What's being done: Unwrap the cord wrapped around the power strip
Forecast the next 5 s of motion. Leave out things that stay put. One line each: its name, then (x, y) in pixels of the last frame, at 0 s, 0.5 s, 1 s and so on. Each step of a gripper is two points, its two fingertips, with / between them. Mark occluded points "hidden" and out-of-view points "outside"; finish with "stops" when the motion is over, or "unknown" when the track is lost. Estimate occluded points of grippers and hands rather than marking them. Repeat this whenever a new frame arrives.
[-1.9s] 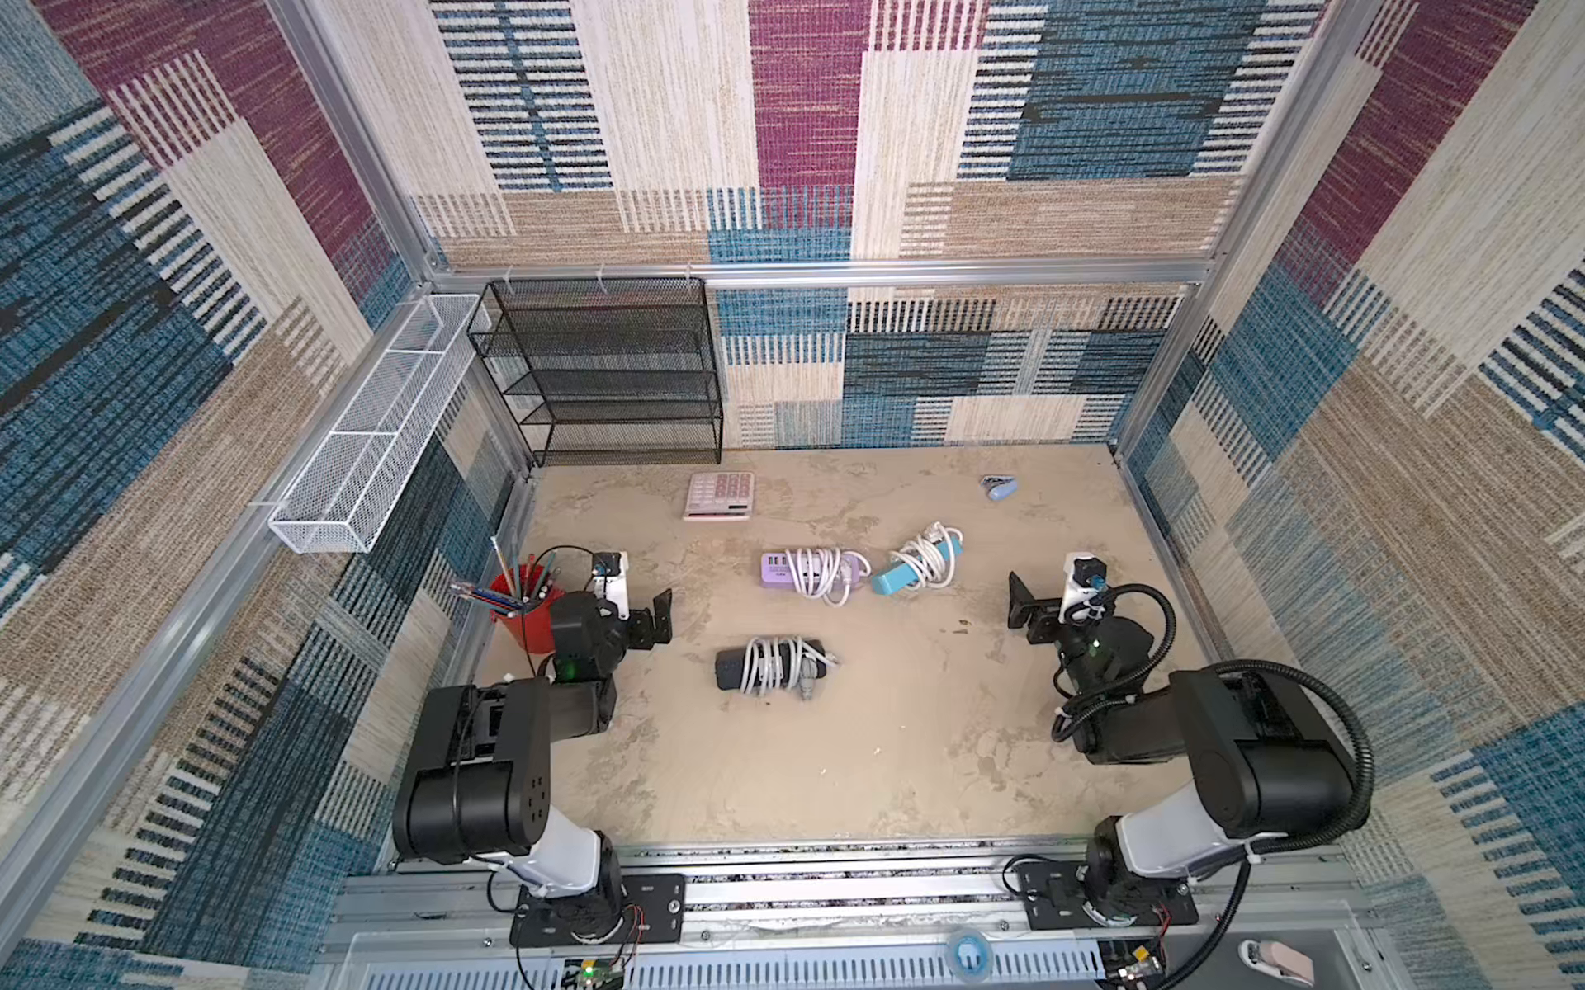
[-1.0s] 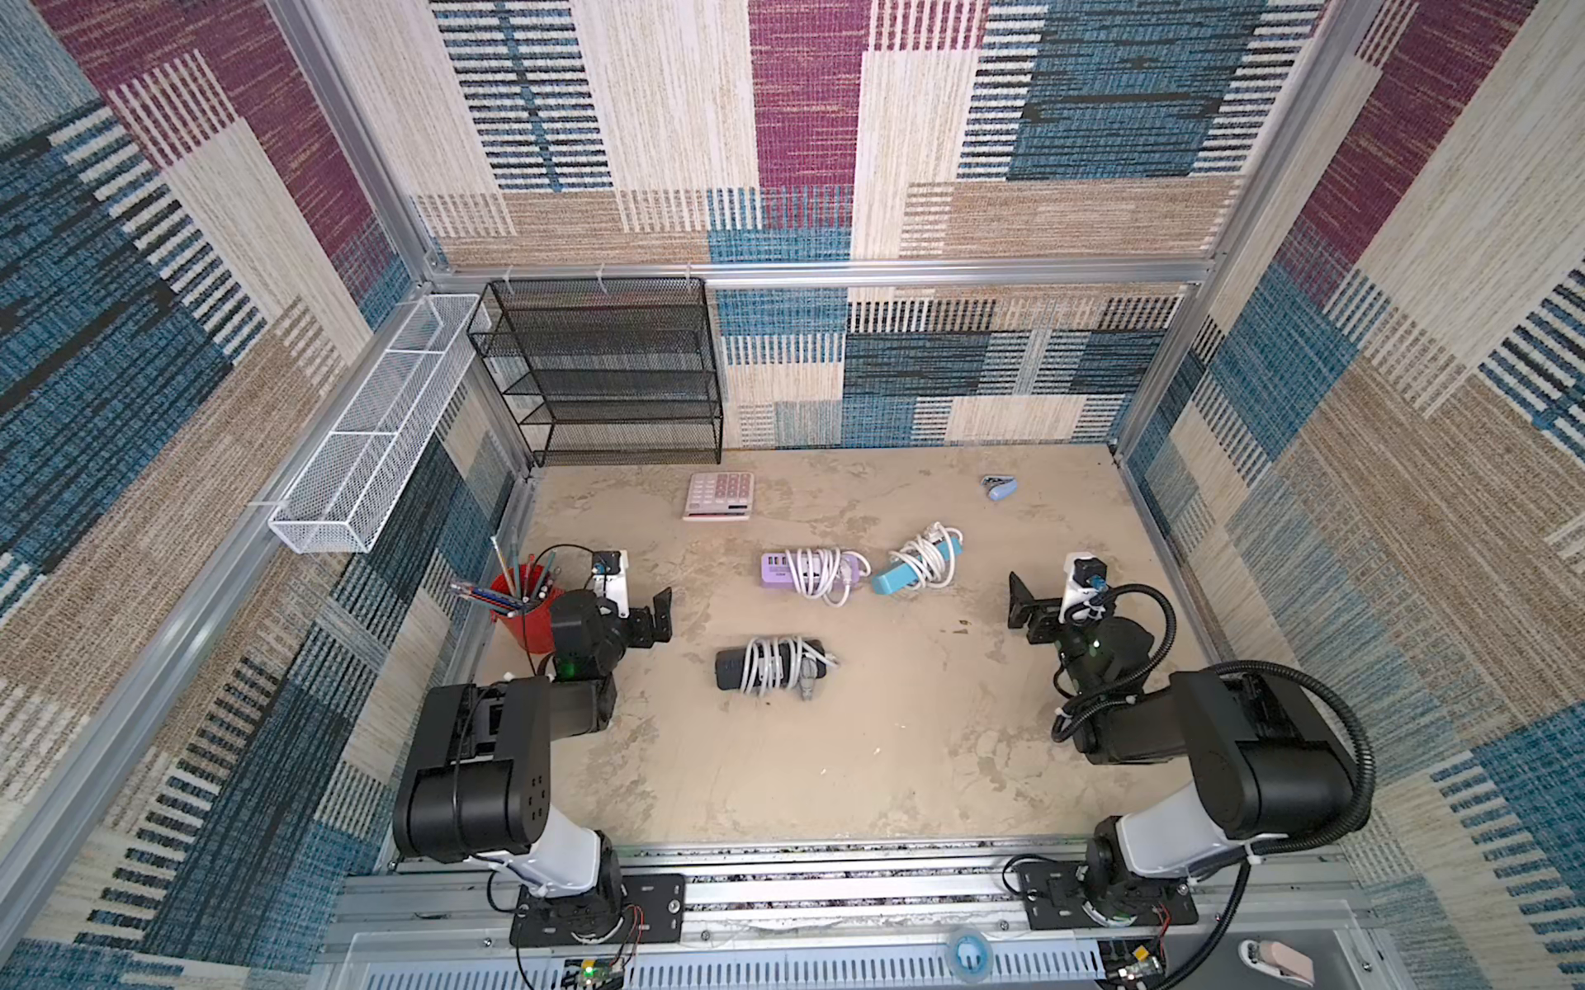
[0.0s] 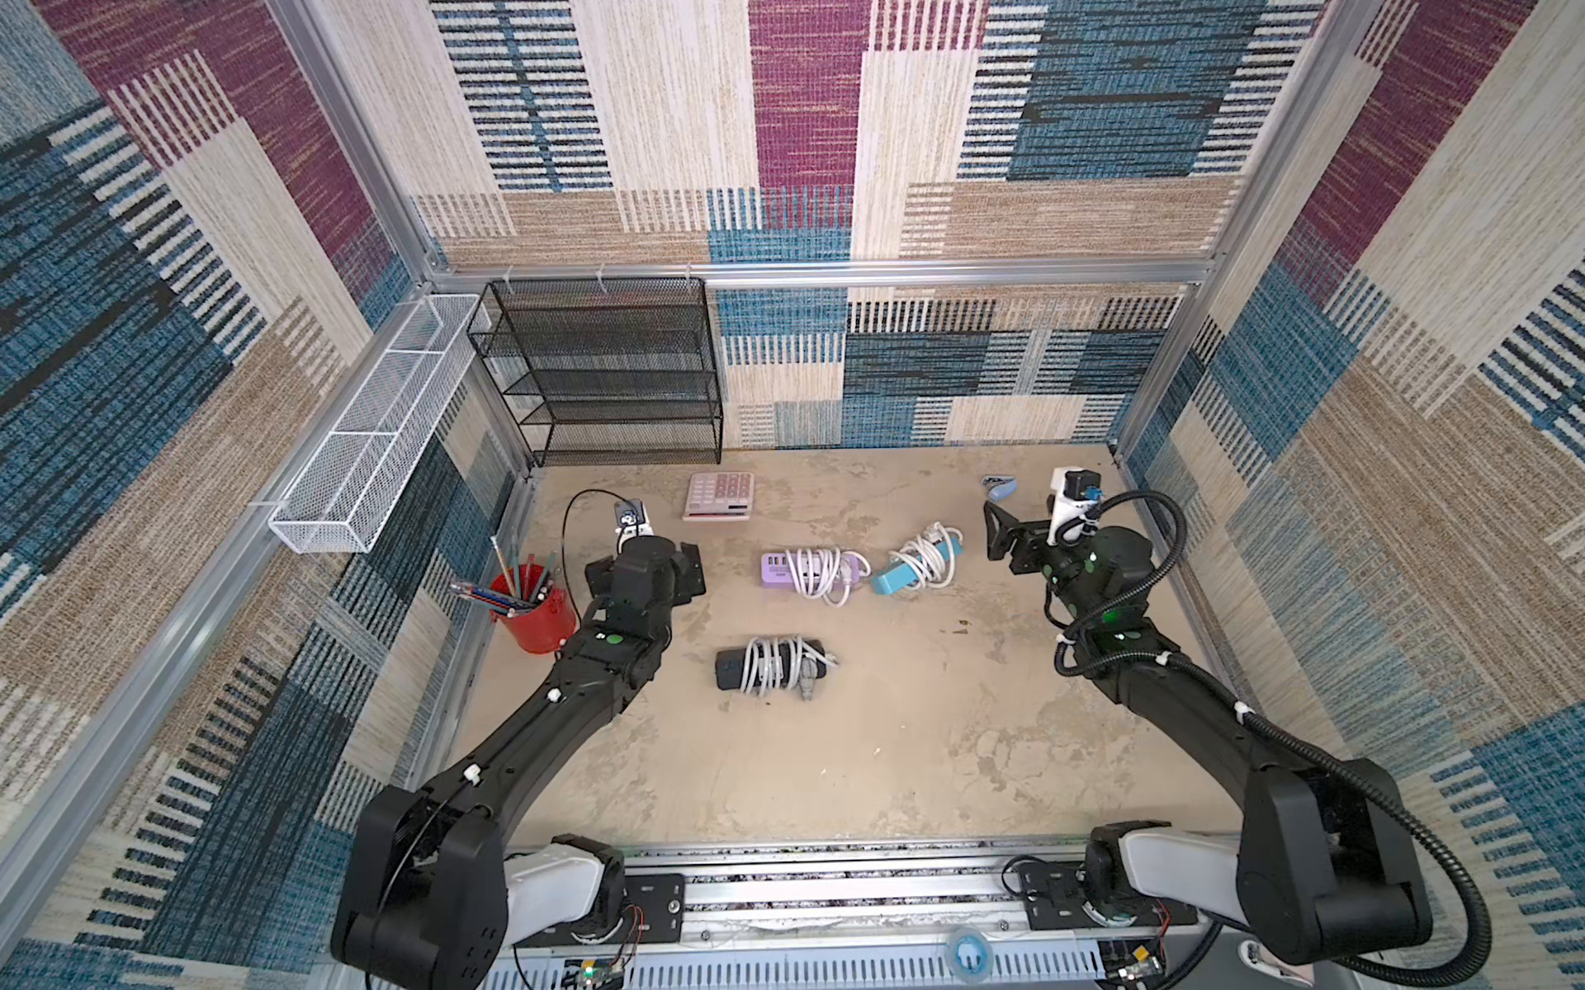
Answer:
robot's left gripper: (613, 560)/(680, 547) (655, 635)/(720, 632) (679, 682)/(733, 679) (696, 668)/(740, 663) (710, 673)/(749, 666) (747, 659)/(772, 661) (738, 670)/(771, 672) (714, 693)/(751, 690) (718, 699)/(754, 695) (732, 694)/(761, 693) (752, 686)/(762, 687)
robot's right gripper: (986, 505)/(1046, 500) (936, 537)/(986, 520) (922, 548)/(964, 528) stops

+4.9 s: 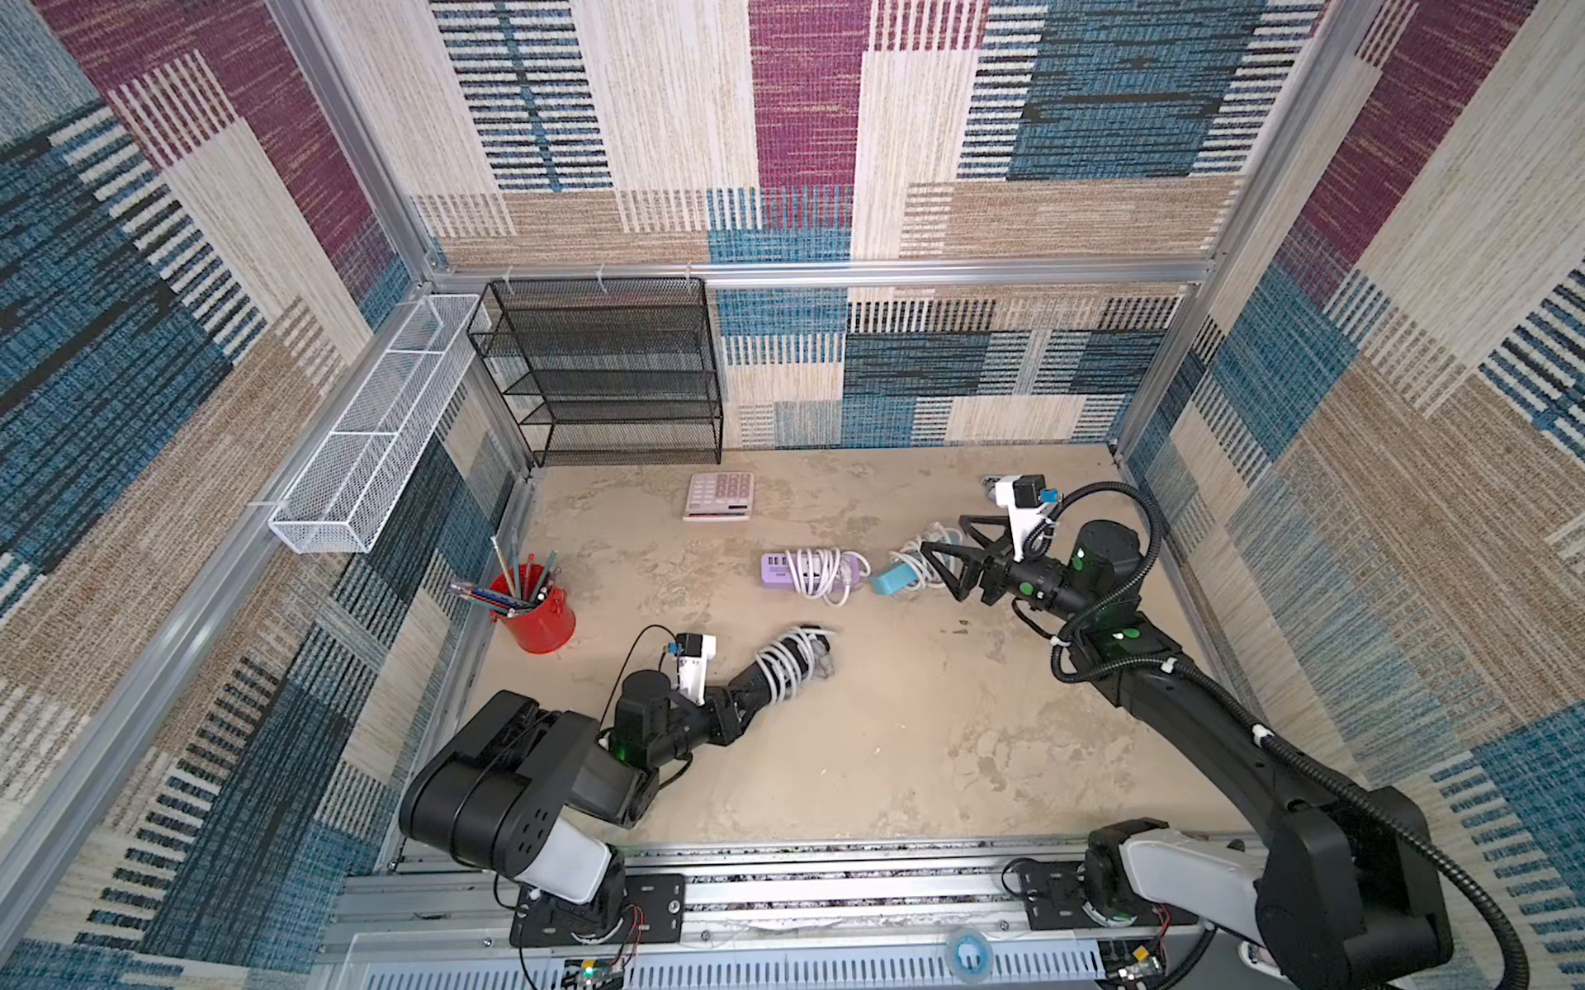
black power strip: (780, 668) (778, 624) (795, 500) (822, 507) (816, 503) (811, 498) (809, 494) (807, 493) (808, 495) (820, 498) (823, 501)
white power cord: (792, 663) (792, 614) (815, 493) (841, 502) (836, 496) (830, 491) (826, 487) (823, 486) (823, 488) (838, 491) (840, 493)
robot's left gripper: (750, 692)/(764, 693) (753, 645)/(766, 647) (765, 519)/(783, 524) (784, 522)/(798, 532) (780, 512)/(795, 523) stops
robot's right gripper: (922, 546)/(958, 521) (924, 547)/(960, 521) (931, 499)/(975, 468) (883, 537)/(924, 485) (871, 524)/(905, 489) (860, 515)/(884, 490) (862, 503)/(868, 497) (851, 505)/(860, 497) (866, 502)/(874, 495) (874, 507)/(882, 499) (854, 510)/(864, 503)

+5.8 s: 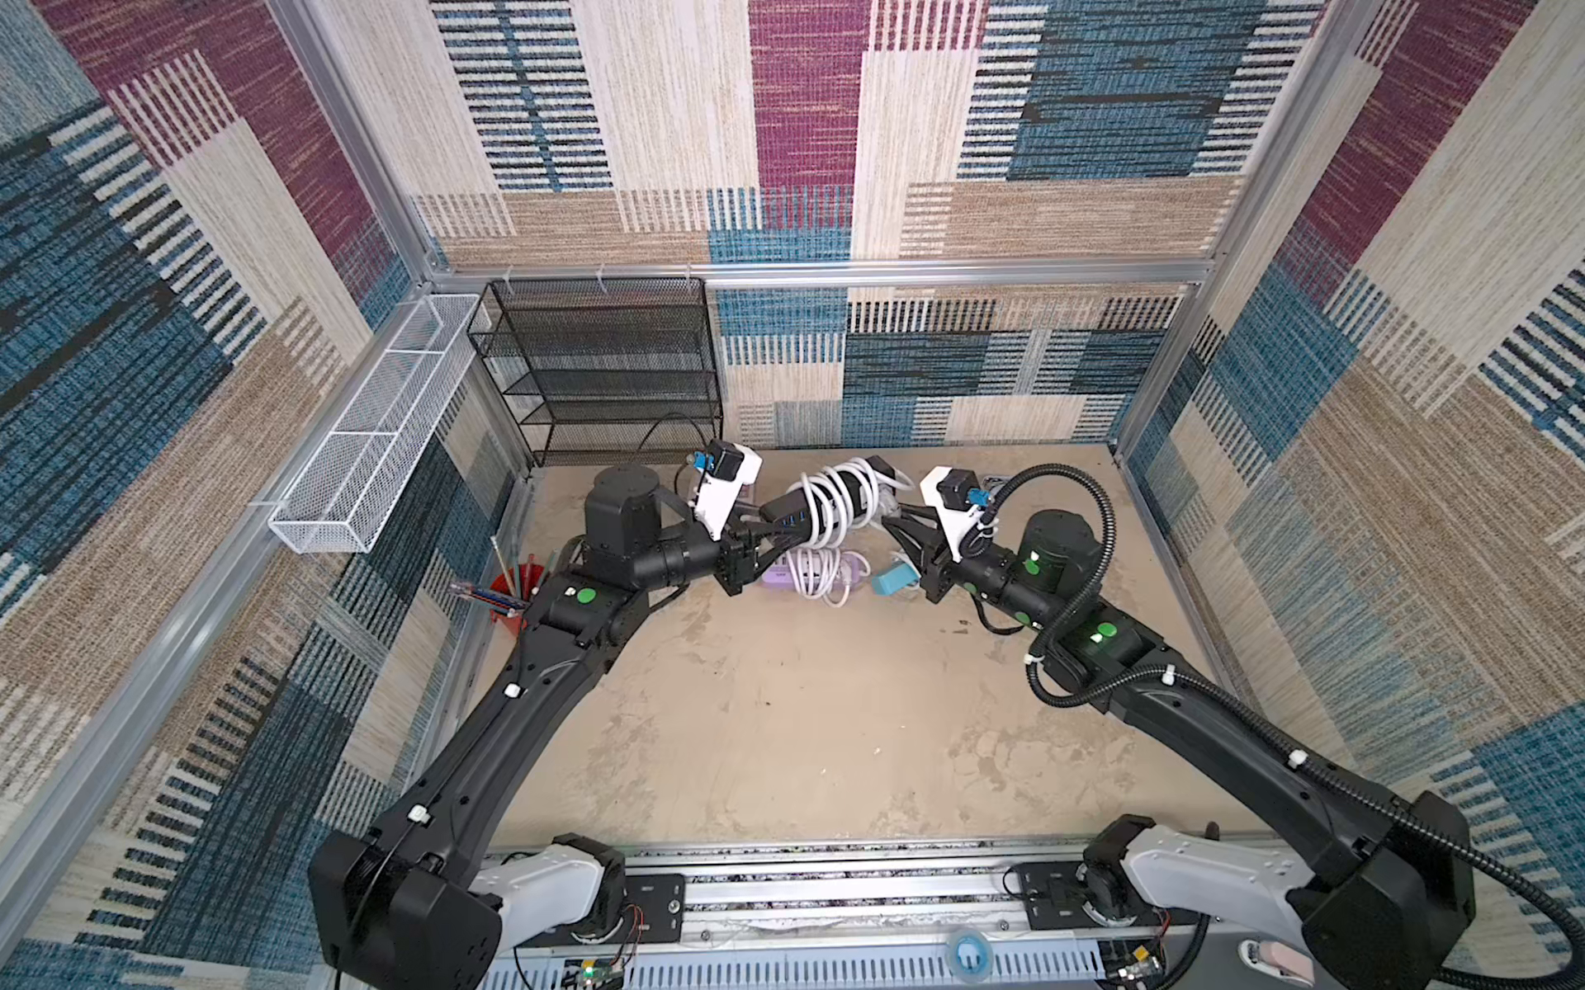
black power strip: (827, 505) (815, 505) (810, 502) (810, 496) (809, 489) (812, 475) (820, 459) (829, 442) stops
white power cord: (844, 497) (830, 497) (826, 496) (827, 493) (830, 486) (834, 475) (840, 465) (847, 454) stops
robot's left gripper: (783, 516)/(796, 530) (771, 518)/(786, 530) (775, 512)/(790, 525) (767, 508)/(783, 520) (750, 498)/(768, 509) (763, 487)/(778, 498) (777, 487)/(790, 499) (789, 453)/(800, 467) stops
robot's right gripper: (886, 517)/(895, 509) (852, 522)/(861, 515) (883, 515)/(891, 507) (862, 536)/(871, 526) (849, 573)/(895, 513) (926, 524)/(968, 481) (914, 531)/(937, 482) (885, 541)/(896, 485) (835, 510)/(843, 451) (808, 496)/(808, 457) (808, 467)/(808, 463)

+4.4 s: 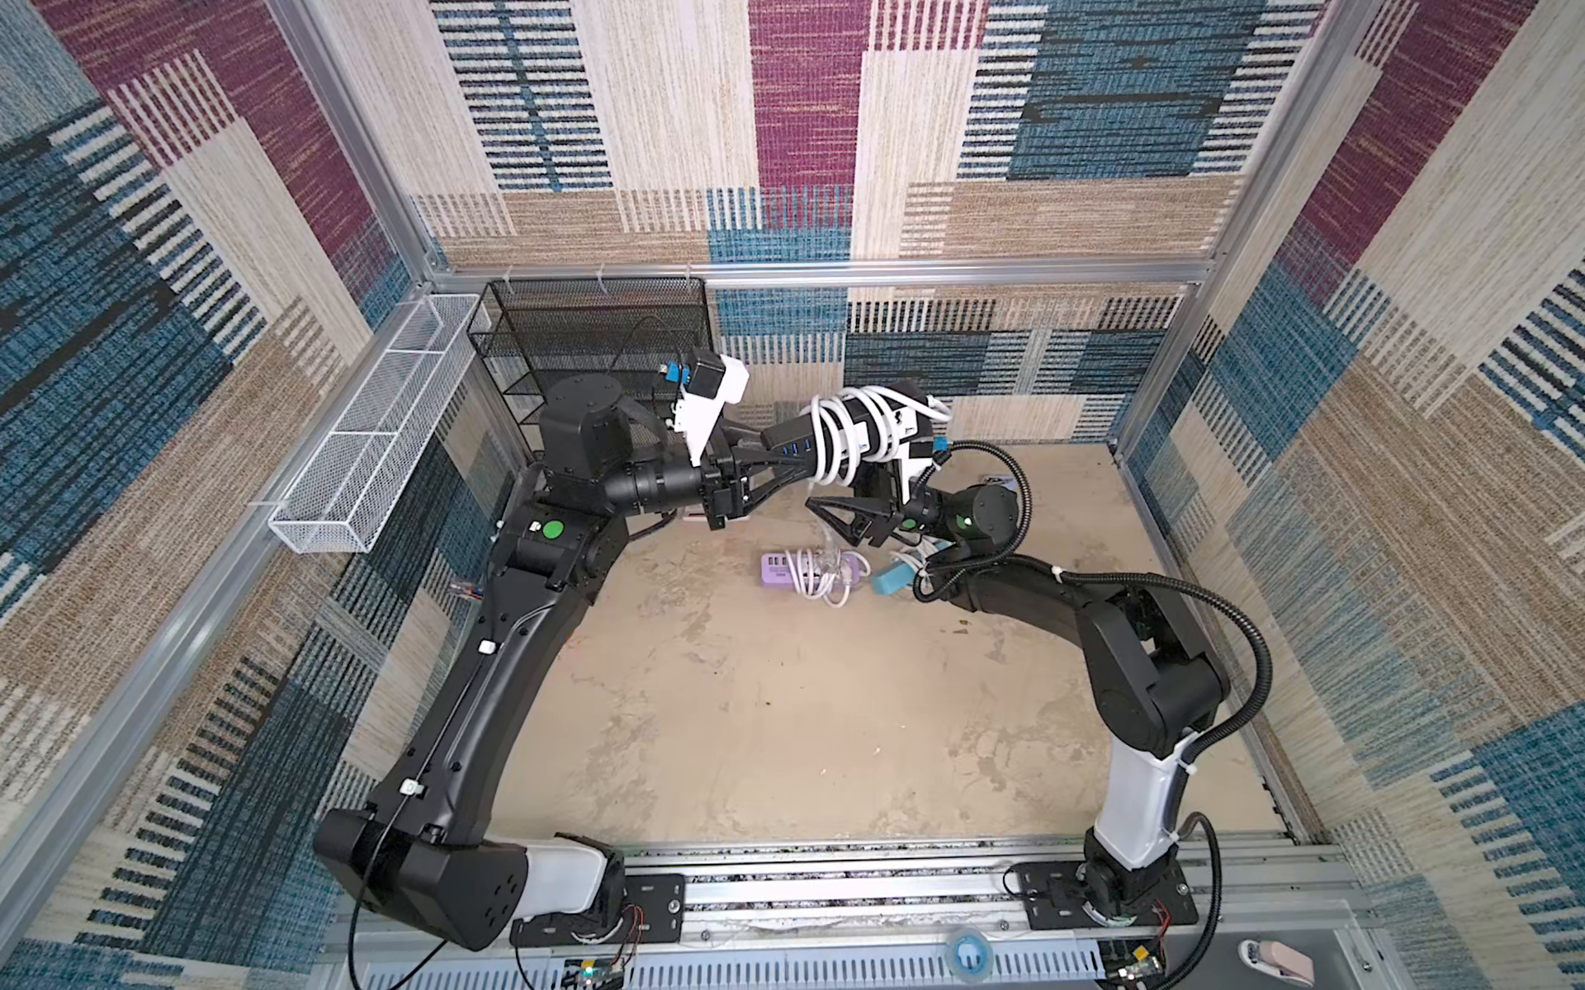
black power strip: (842, 436) (840, 438) (819, 450) (798, 450) (794, 418) (849, 453) (819, 448) (790, 443) (776, 437) (774, 431) (790, 435)
white power cord: (854, 448) (852, 450) (848, 455) (841, 454) (833, 443) (872, 465) (861, 453) (851, 441) (846, 448) (845, 469) (857, 483)
robot's left gripper: (797, 448)/(807, 465) (793, 452)/(802, 469) (785, 479)/(794, 494) (754, 468)/(768, 481) (759, 421)/(774, 433) (809, 470)/(817, 486) (808, 532)/(817, 545) (770, 489)/(787, 499) (733, 433)/(756, 441) (735, 445)/(757, 454) (760, 454)/(780, 465)
robot's right gripper: (809, 498)/(810, 455) (804, 470)/(804, 466) (856, 406)/(857, 403) (903, 422)/(906, 417) (883, 518)/(885, 514) (867, 489)/(868, 486) (915, 350)/(917, 347) (994, 371)/(998, 369) (1020, 453)/(1024, 453) (1014, 536)/(1018, 536) (1003, 577)/(1006, 578)

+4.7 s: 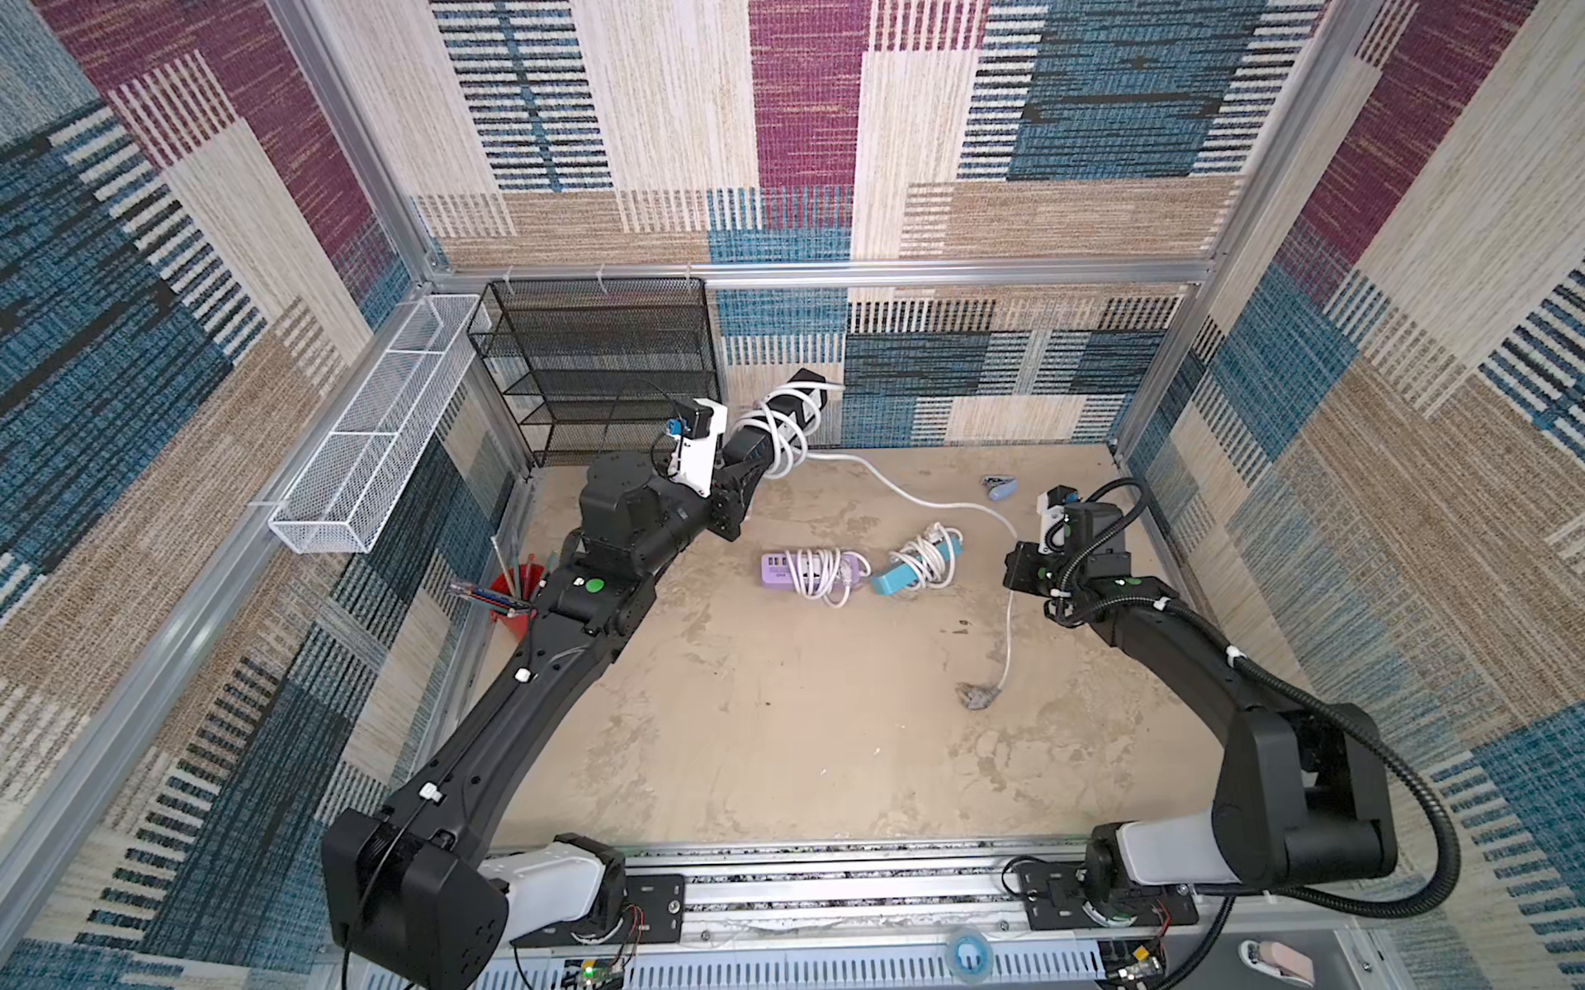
black power strip: (773, 428) (801, 439) (818, 440) (828, 437) (835, 437) (841, 440) (846, 442) (845, 447) (841, 452) (827, 441) (807, 403)
white power cord: (844, 478) (866, 487) (876, 487) (881, 482) (886, 481) (890, 482) (893, 482) (902, 483) (913, 484) (912, 486) (890, 483)
robot's left gripper: (743, 450)/(764, 460) (771, 456)/(790, 468) (785, 459)/(802, 471) (794, 451)/(810, 465) (803, 454)/(818, 469) (810, 457)/(823, 472) (811, 456)/(823, 472) (822, 465)/(834, 480) (836, 474)/(848, 488) (790, 459)/(808, 470) (778, 416)/(799, 427)
robot's right gripper: (1008, 559)/(1013, 560) (999, 586)/(1003, 588) (990, 576)/(1008, 582) (971, 523)/(1019, 524) (901, 505)/(925, 459) (866, 507)/(884, 453) (866, 477)/(868, 470) (894, 444)/(896, 441) (974, 387)/(977, 384) (998, 461)/(1001, 458) (919, 545)/(921, 541)

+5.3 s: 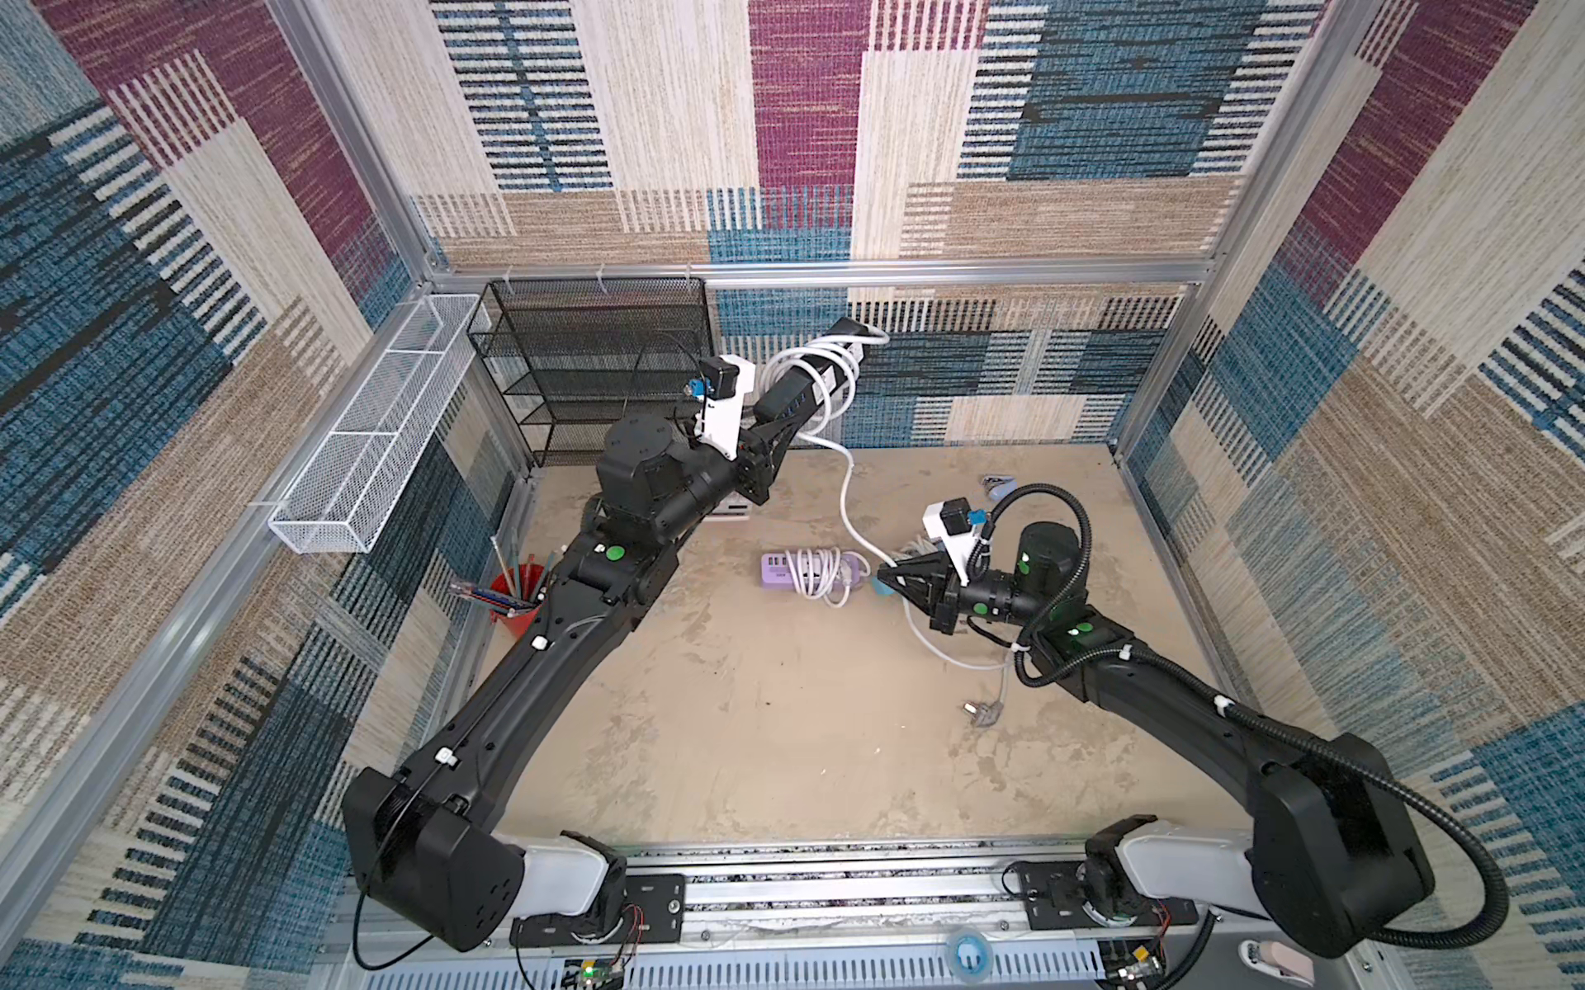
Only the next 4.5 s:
black power strip: (807, 381) (832, 394) (834, 434) (830, 481) (794, 435) (755, 423) (750, 424) (752, 425) (777, 426) (793, 424)
white power cord: (872, 475) (888, 479) (912, 477) (938, 473) (942, 477) (913, 488) (904, 502) (902, 517) (915, 530) (927, 530)
robot's left gripper: (779, 407)/(800, 419) (800, 408)/(818, 421) (825, 477)/(838, 488) (812, 514)/(828, 521) (769, 443)/(791, 452) (727, 444)/(751, 452) (719, 447)/(743, 456) (724, 449)/(747, 458) (748, 445)/(769, 456) (765, 443)/(785, 455)
robot's right gripper: (880, 573)/(881, 570) (869, 564)/(871, 562) (898, 456)/(900, 454) (997, 383)/(1000, 381) (1041, 455)/(1045, 455) (1032, 531)/(1036, 532) (1015, 581)/(1018, 582) (1014, 589)/(1017, 591) (1002, 539)/(1051, 555) (931, 481)/(969, 453)

